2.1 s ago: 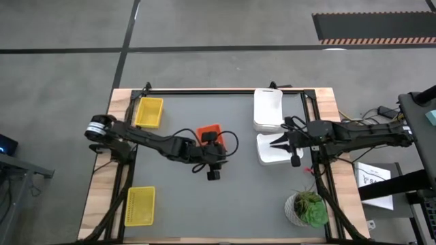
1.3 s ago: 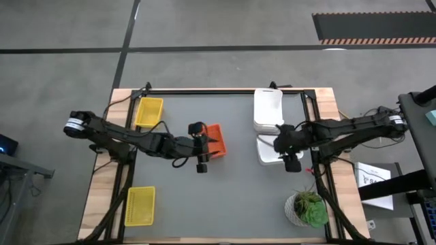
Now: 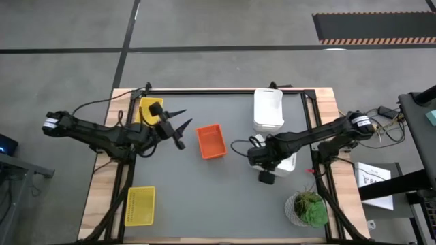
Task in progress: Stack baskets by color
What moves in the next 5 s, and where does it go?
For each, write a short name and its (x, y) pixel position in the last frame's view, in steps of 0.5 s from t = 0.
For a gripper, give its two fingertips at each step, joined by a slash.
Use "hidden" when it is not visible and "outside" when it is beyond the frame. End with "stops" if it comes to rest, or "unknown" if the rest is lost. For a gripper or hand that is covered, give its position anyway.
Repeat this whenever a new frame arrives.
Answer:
white plastic basket: (275, 155) (266, 143) (262, 108) (265, 103) (268, 99) (269, 99) (269, 102) stops
robot's right gripper: (264, 166)/(264, 166) (250, 146)/(250, 146) (245, 99)/(245, 99) (255, 87)/(255, 87) (254, 93)/(254, 93) (256, 91)/(256, 91) (253, 89)/(257, 89) (271, 69)/(271, 69) (260, 73)/(260, 73) (264, 71)/(265, 70) (269, 78)/(269, 73)

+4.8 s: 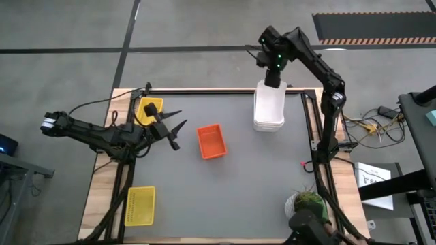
white plastic basket: (270, 104) (269, 104) (269, 105) (271, 104) (271, 104) (270, 105) (267, 101) stops
stack of white plastic baskets: (268, 110) (268, 110) (268, 110) (268, 110) (268, 111) (268, 110) (266, 105) stops
robot's left gripper: (181, 110)/(186, 118) (181, 110)/(186, 118) (181, 108)/(186, 116) (181, 108)/(186, 116) (181, 108)/(186, 116) (181, 107)/(186, 115) (187, 113)/(192, 120) (202, 121)/(207, 129) (205, 123)/(209, 131) stops
robot's right gripper: (269, 76)/(270, 71) (269, 84)/(269, 80) (267, 84)/(267, 84) (267, 81)/(267, 81) (268, 85)/(268, 85) (264, 89)/(264, 89) (261, 80)/(262, 76) (258, 84)/(259, 80) (261, 89)/(263, 83) (262, 88)/(266, 83) (263, 90)/(268, 84)

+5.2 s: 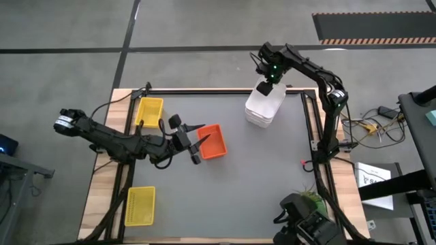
white plastic basket: (266, 99) (265, 100) (265, 99) (264, 98) (262, 98) (263, 95) (258, 98) (257, 99) stops
robot's left gripper: (205, 125)/(209, 134) (205, 126)/(209, 134) (213, 131)/(217, 140) (215, 132)/(218, 140) (215, 131)/(218, 140) (215, 131)/(218, 139) (228, 128)/(231, 136) (246, 110)/(246, 110) (243, 110)/(243, 110) stops
robot's right gripper: (266, 89)/(270, 83) (264, 89)/(269, 84) (269, 90)/(274, 84) (268, 86)/(274, 81) (268, 87)/(276, 84) (270, 87)/(278, 85) (264, 90)/(272, 87) (264, 90)/(271, 88) (264, 91)/(271, 89) (276, 89)/(284, 85) (271, 83)/(279, 80)

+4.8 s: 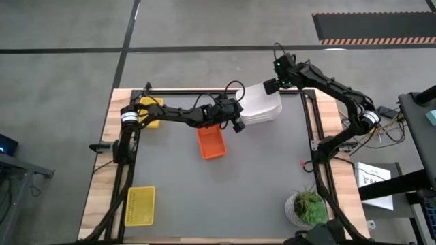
yellow plastic basket: (140, 206) (140, 206) (140, 206) (140, 206) (140, 206) (140, 206) (140, 206) (143, 203) (159, 185) (169, 160) (155, 113)
robot's left gripper: (242, 110)/(242, 110) (243, 107)/(243, 107) (240, 107)/(240, 107) (222, 150)/(222, 150) (202, 166)/(202, 166) (162, 214)/(162, 214) (153, 214)/(153, 214) (148, 209)/(155, 211) (151, 207)/(151, 207) (186, 164)/(186, 164) (163, 113)/(163, 113)
robot's right gripper: (274, 83)/(282, 80) (271, 80)/(279, 76) (273, 87)/(273, 87) (267, 95)/(267, 95) (259, 126)/(259, 126) stops

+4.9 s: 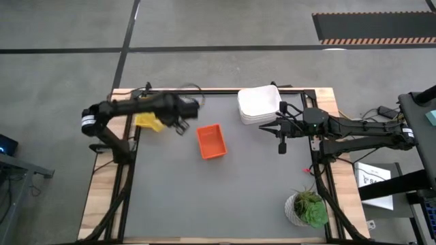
yellow plastic basket: (157, 114) (146, 108) (149, 110) (152, 113) stops
robot's left gripper: (169, 120)/(169, 120) (155, 113)/(155, 113) (160, 112)/(160, 112) (157, 113)/(160, 114) (160, 111)/(165, 113) (199, 138)/(201, 144) (187, 141)/(187, 142) (175, 141)/(175, 142) (171, 141)/(171, 141) (173, 142)/(173, 142) (174, 143)/(174, 143)
robot's right gripper: (259, 126)/(259, 126) (259, 127)/(259, 127) (259, 127)/(259, 127) (259, 127)/(259, 127) (259, 127)/(259, 127) (259, 130)/(259, 130) (262, 144)/(262, 143) (272, 149)/(272, 149) (278, 143)/(278, 142) (275, 138)/(275, 138) (274, 138)/(274, 138)

